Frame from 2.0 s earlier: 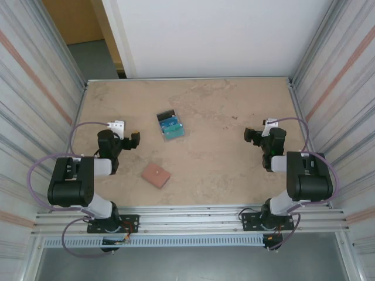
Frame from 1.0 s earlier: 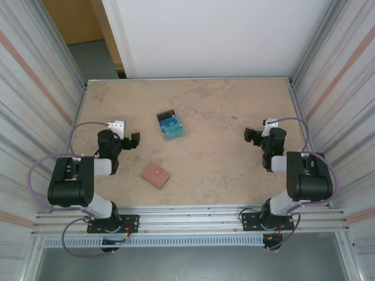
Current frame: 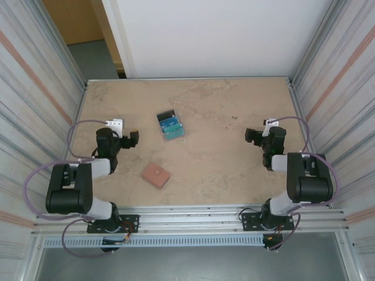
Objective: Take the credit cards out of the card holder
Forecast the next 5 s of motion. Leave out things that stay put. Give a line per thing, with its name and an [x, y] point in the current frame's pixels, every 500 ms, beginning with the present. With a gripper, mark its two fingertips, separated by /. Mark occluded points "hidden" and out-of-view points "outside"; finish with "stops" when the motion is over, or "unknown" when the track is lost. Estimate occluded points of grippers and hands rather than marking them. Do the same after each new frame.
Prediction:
pink card holder: [156, 175] [156, 175] [156, 175] [156, 175] [157, 175] [160, 175] [162, 175] [164, 174] hidden hidden [173, 164]
robot's left gripper: [116, 129]/[135, 130] [109, 135]/[128, 128] [129, 167]/[149, 160] [141, 178]/[161, 170] [147, 180]/[167, 173] [152, 174]/[173, 173] [154, 174]/[170, 174] [159, 168]/[179, 171] [158, 173]/[177, 177] [161, 171]/[175, 175] [169, 162]/[181, 166]
robot's right gripper: [251, 128]/[270, 130] [252, 120]/[272, 122] [249, 120]/[269, 123] [245, 121]/[266, 124] [245, 123]/[265, 126] [243, 125]/[264, 128] [244, 127]/[265, 131] [244, 125]/[264, 132] [243, 125]/[262, 133] [230, 129]/[246, 138] [200, 144]/[212, 151]

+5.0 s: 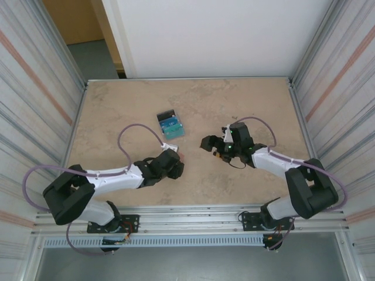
pink card holder: [173, 164] [175, 164] [175, 164] [175, 164] [176, 161] [179, 156] [180, 148] stops
robot's left gripper: [168, 162]/[181, 166] [162, 163]/[182, 167] [162, 163]/[178, 167] [160, 168]/[170, 169] [170, 169]/[173, 169] [174, 169]/[176, 168] [173, 156]/[174, 155] [173, 153]/[174, 153] [173, 151]/[174, 151] [174, 152]/[175, 152] [174, 156]/[181, 152]
robot's right gripper: [200, 144]/[213, 151] [196, 143]/[210, 150] [201, 142]/[216, 149] [200, 145]/[216, 151] [199, 144]/[215, 150] [199, 145]/[214, 152] [194, 143]/[205, 149] [182, 136]/[191, 140] [179, 138]/[185, 141] [179, 137]/[183, 138] [181, 138]/[182, 138]

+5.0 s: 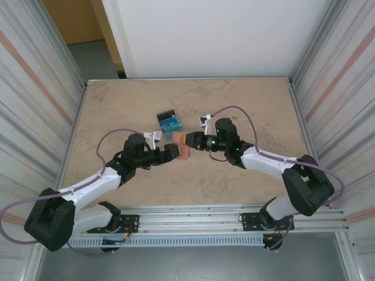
pink card holder: [181, 145] [184, 140] [183, 138] [179, 139] [181, 141] [183, 143] [184, 137] [184, 135] [181, 138] [180, 139] [179, 141]
robot's left gripper: [173, 155]/[182, 151] [171, 143]/[180, 145] [178, 141]/[181, 146] [182, 144]/[183, 146] [183, 147]/[183, 148] [186, 150]/[186, 152] [182, 155]/[183, 158] [176, 148]/[178, 154] [176, 147]/[177, 151] [177, 148]/[178, 150] [178, 149]/[179, 150]
robot's right gripper: [181, 138]/[183, 138] [188, 129]/[189, 130] [185, 130]/[185, 130] [180, 131]/[181, 131] [184, 133]/[188, 131] [185, 134]/[186, 133] [189, 126]/[190, 125] [186, 125]/[186, 124] [183, 128]/[184, 128] [181, 130]/[181, 130] [183, 131]/[187, 130]

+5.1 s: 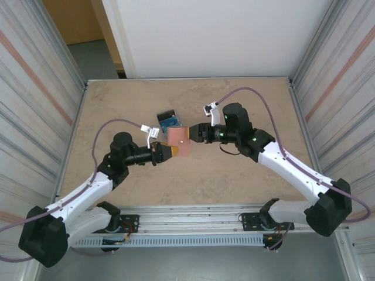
pink card holder: [179, 141] [176, 139] [175, 139] [175, 139] [175, 138] [175, 138] [178, 138] [181, 136] [186, 138] [187, 144] [186, 144]
robot's right gripper: [186, 130]/[192, 129] [179, 137]/[187, 135] [173, 137]/[181, 135] [174, 138]/[181, 136] [179, 136]/[180, 136] [187, 136]/[188, 136] [192, 137]/[199, 136] [197, 131]/[207, 131] [204, 140]/[212, 134] [202, 145]/[206, 137] [196, 149]/[199, 141]

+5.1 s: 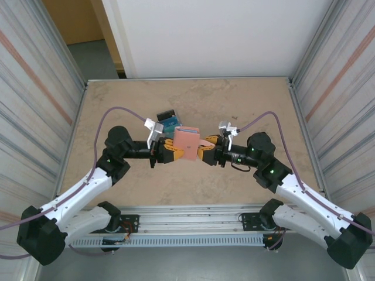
robot's left gripper: [184, 150]/[184, 153] [185, 151]/[185, 153] [186, 152]/[185, 154] [186, 152]/[185, 154] [186, 153]/[186, 155] [186, 151]/[186, 154] [186, 151]/[186, 153] [187, 151]/[186, 153] [194, 149]/[196, 155] [193, 145]/[197, 151] [190, 144]/[195, 148]
robot's right gripper: [196, 149]/[199, 141] [198, 149]/[201, 142] [198, 150]/[202, 141] [199, 151]/[203, 142] [200, 151]/[204, 141] [199, 146]/[200, 144] [198, 146]/[199, 143] [198, 145]/[199, 144] [199, 141]/[200, 140] [204, 138]/[205, 138] [204, 137]/[205, 136]

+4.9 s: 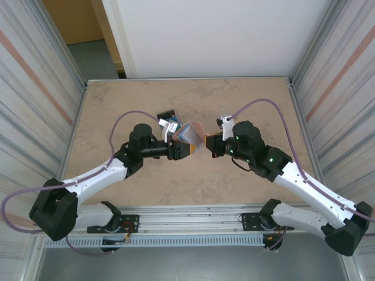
robot's left gripper: [190, 144]/[196, 148] [191, 146]/[193, 147] [190, 144]/[191, 145] [190, 146]/[191, 147] [190, 147]/[191, 148] [190, 146]/[192, 147] [191, 144]/[191, 145] [191, 144]/[191, 145] [186, 145]/[187, 146] [184, 149]/[184, 149] [184, 150]/[185, 151]
robot's right gripper: [204, 136]/[205, 136] [205, 137]/[206, 136] [194, 146]/[204, 138] [191, 150]/[201, 140] [191, 150]/[202, 140] [195, 145]/[200, 141] [198, 144]/[203, 140] [196, 145]/[204, 140] [204, 140]/[215, 135] [208, 135]/[222, 131] [199, 136]/[208, 134]

